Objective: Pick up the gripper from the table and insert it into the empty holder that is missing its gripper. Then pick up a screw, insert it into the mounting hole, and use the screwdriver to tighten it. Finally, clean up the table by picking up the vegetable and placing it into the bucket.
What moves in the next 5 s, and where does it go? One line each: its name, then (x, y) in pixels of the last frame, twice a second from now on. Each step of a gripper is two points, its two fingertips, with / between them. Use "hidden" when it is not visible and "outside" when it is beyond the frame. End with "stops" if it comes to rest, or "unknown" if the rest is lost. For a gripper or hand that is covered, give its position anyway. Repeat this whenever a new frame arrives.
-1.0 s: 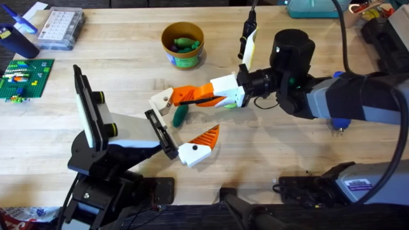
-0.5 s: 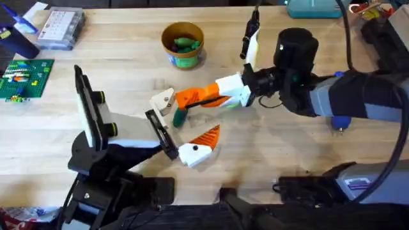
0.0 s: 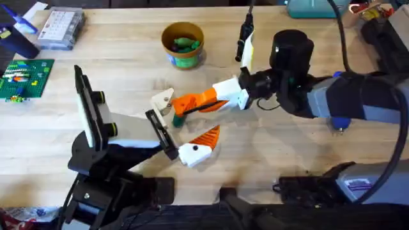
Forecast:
orange ribbed gripper finger: (188, 103) (181, 95) (174, 94) (171, 95) (179, 101) stops
robot's left gripper: (198, 98)/(219, 127) (196, 96)/(218, 124) (191, 92)/(214, 118) (189, 91)/(213, 116) (198, 98)/(219, 127) stops
robot's right gripper: (198, 105)/(198, 105) (189, 95)/(189, 95) (172, 95)/(172, 95) (170, 93)/(170, 93) (157, 101)/(162, 108) (154, 95)/(165, 111) (169, 76)/(178, 96) (178, 68)/(184, 89) (186, 44)/(193, 62) (193, 32)/(204, 48) (208, 69)/(217, 80)

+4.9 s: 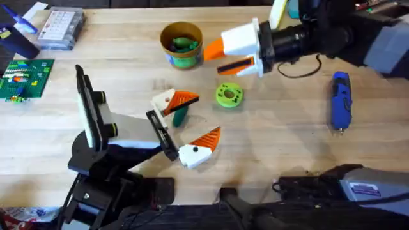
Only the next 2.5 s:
robot's right gripper: (205, 57)/(217, 70) (197, 93)/(203, 101) (194, 99)/(195, 101) (192, 97)/(192, 97) (188, 96)/(189, 97) (181, 93)/(189, 106)

